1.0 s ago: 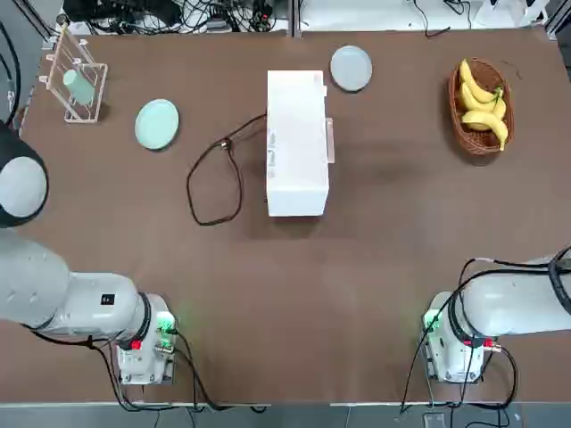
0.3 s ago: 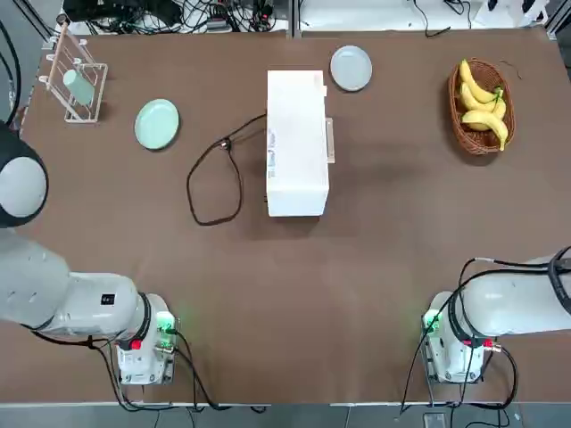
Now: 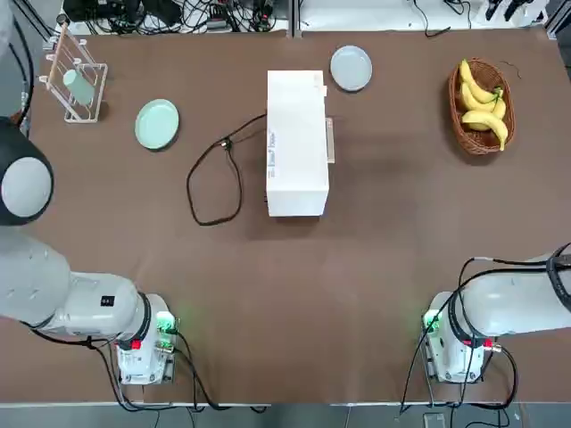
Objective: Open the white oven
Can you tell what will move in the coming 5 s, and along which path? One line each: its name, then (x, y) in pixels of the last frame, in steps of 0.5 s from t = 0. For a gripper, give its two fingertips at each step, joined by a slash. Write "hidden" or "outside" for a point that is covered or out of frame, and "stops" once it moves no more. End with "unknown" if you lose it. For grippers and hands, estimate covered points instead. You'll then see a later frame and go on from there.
white oven's glass door: (326, 152) (326, 152) (326, 152) (326, 152) (326, 152) (326, 152) (326, 152) (326, 152) (332, 152) (341, 156) (343, 163)
left gripper: outside (155, 33)/(158, 33) (220, 60)/(223, 60) (253, 84)/(256, 84) (270, 103)/(273, 103) (273, 112)/(276, 112) stops
right gripper: (488, 20)/(507, 21) (443, 52)/(446, 55) (375, 88)/(378, 92) (344, 117)/(347, 121) (332, 131)/(336, 134) (329, 134)/(333, 138) (328, 134)/(332, 138) (327, 135)/(331, 138) (339, 136)/(343, 139) (356, 142)/(360, 144) (391, 138)/(395, 142)

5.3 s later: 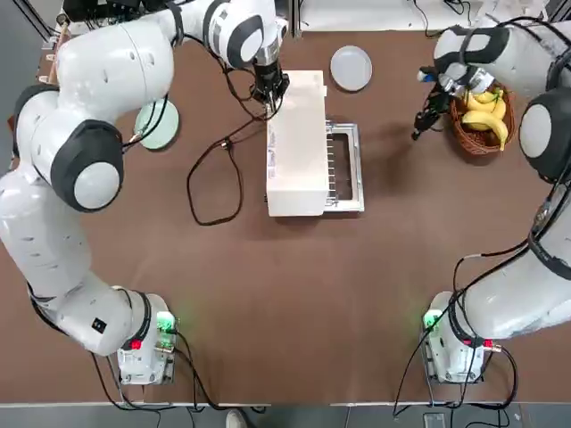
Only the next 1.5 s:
left gripper: (271, 112)/(275, 112) (225, 74)/(244, 69) (187, 44)/(219, 34) outside
right gripper: (412, 136)/(416, 140) (432, 81)/(448, 85) (456, 30)/(483, 34) (490, 0)/(519, 5)

